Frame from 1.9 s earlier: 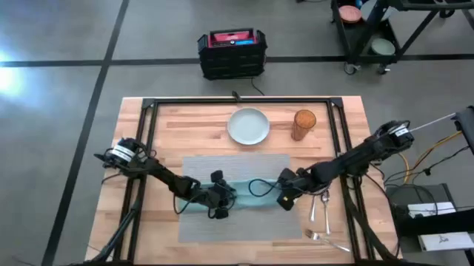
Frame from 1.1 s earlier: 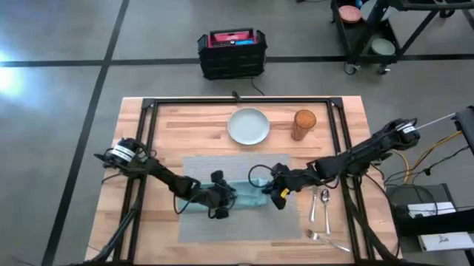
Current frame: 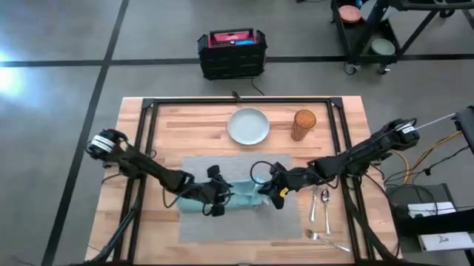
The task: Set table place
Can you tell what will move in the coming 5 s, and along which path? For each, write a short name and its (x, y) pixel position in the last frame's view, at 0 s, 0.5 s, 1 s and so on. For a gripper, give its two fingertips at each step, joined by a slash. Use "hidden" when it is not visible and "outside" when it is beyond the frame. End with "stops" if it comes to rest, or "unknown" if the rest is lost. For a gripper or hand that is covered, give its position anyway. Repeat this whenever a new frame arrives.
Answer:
light teal cloth napkin: (224, 195) (217, 195) (212, 196) (210, 196) stops
left gripper: (232, 186)/(233, 195) (222, 192)/(222, 199) (212, 191)/(212, 199) (192, 188)/(191, 196) (190, 187)/(189, 195) (188, 186)/(187, 194) (187, 185)/(185, 193) (187, 185)/(186, 193) (189, 186)/(188, 194) (194, 189)/(193, 196) (197, 191)/(194, 197)
right gripper: (258, 190)/(260, 193) (242, 184)/(243, 187) (221, 185)/(223, 188) (207, 184)/(208, 187) (201, 187)/(202, 190) (195, 191)/(197, 194) (192, 197)/(193, 200) (192, 195)/(193, 198) (198, 193)/(199, 197) (213, 191)/(214, 197) (225, 189)/(225, 196)

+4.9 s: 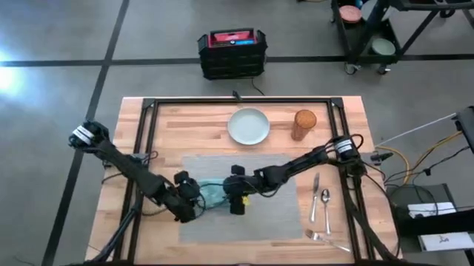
left gripper: (199, 191)/(196, 197) (189, 192)/(187, 198) (186, 198)/(184, 202) (187, 198)/(186, 202) (183, 195)/(182, 198) (179, 195)/(178, 198) stops

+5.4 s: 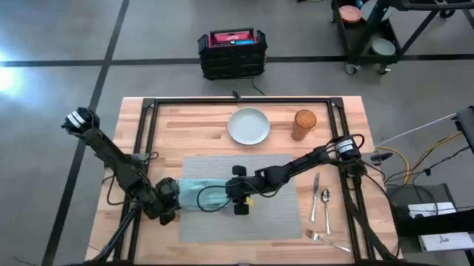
left gripper: (177, 194)/(176, 197) (178, 191)/(177, 196) (189, 191)/(188, 194) (191, 192)/(190, 195) (192, 186)/(191, 189) (190, 185)/(189, 188) (193, 191)/(192, 194) (197, 198)/(196, 201) (196, 199)/(195, 202) stops
right gripper: (227, 190)/(227, 195) (224, 191)/(225, 196) (217, 193)/(218, 197) (219, 190)/(219, 195) (218, 182)/(219, 186) (220, 180)/(221, 184) (218, 187)/(219, 192) (216, 197)/(216, 202) (219, 197)/(220, 202) (226, 198)/(227, 202) (230, 199)/(231, 203)

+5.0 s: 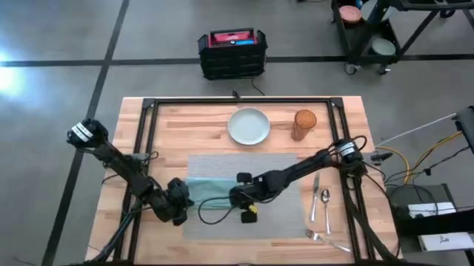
left gripper: (193, 202)/(193, 205) (201, 197)/(201, 200) (194, 185)/(193, 189) (193, 185)/(192, 189) (193, 185)/(192, 189) (193, 185)/(192, 189) (194, 184)/(193, 189) (201, 186)/(199, 194) (214, 194)/(211, 210) (226, 201)/(222, 217) (229, 188)/(229, 203)
right gripper: (230, 199)/(231, 203) (236, 194)/(237, 199) (241, 194)/(242, 198) (241, 194)/(242, 198) (241, 194)/(242, 198) (241, 194)/(242, 198) (241, 194)/(241, 198) (242, 193)/(242, 197) (249, 194)/(249, 198) (258, 198)/(258, 203) (258, 200)/(259, 204)

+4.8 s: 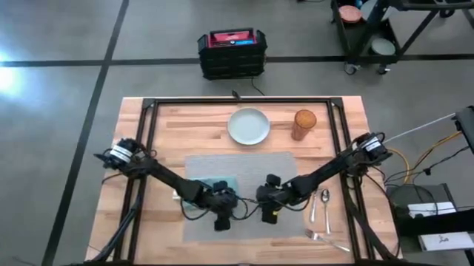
light teal cloth napkin: (209, 193) (207, 185) (206, 182) (204, 180) (204, 180) (205, 180) (206, 183) (206, 183) (207, 187) (208, 193) (207, 197)
left gripper: (232, 197)/(229, 212) (224, 174)/(230, 188) (209, 174)/(209, 188) (194, 174)/(189, 187) (189, 179)/(185, 189) (189, 185)/(186, 193) (193, 197)/(190, 202) (192, 197)/(189, 202) (196, 203)/(193, 208) (201, 212)/(198, 215) (205, 211)/(202, 217)

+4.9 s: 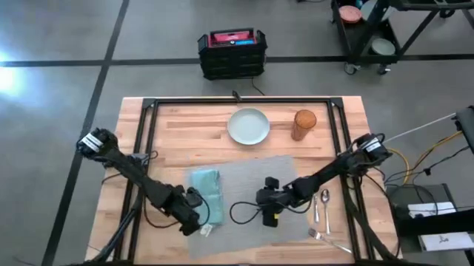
light teal cloth napkin: (207, 197) (207, 197) (207, 200) (205, 203) (203, 205) (201, 206) (200, 205) (200, 205) (200, 205) stops
left gripper: (201, 216)/(198, 219) (221, 192)/(221, 206) (228, 187)/(228, 202) (223, 189)/(223, 204) (219, 192)/(219, 207) (207, 204)/(208, 218) (196, 222)/(196, 231) (196, 225)/(196, 233) (206, 215)/(206, 224) (205, 207)/(206, 214) (197, 201)/(197, 209)
right gripper: (258, 202)/(258, 207) (256, 203)/(256, 208) (256, 202)/(256, 207) (259, 202)/(259, 206) (260, 202)/(261, 206) (260, 202)/(261, 206) (259, 202)/(260, 206) (259, 201)/(259, 206) (262, 199)/(263, 203) (266, 196)/(266, 201) (266, 194)/(267, 198)

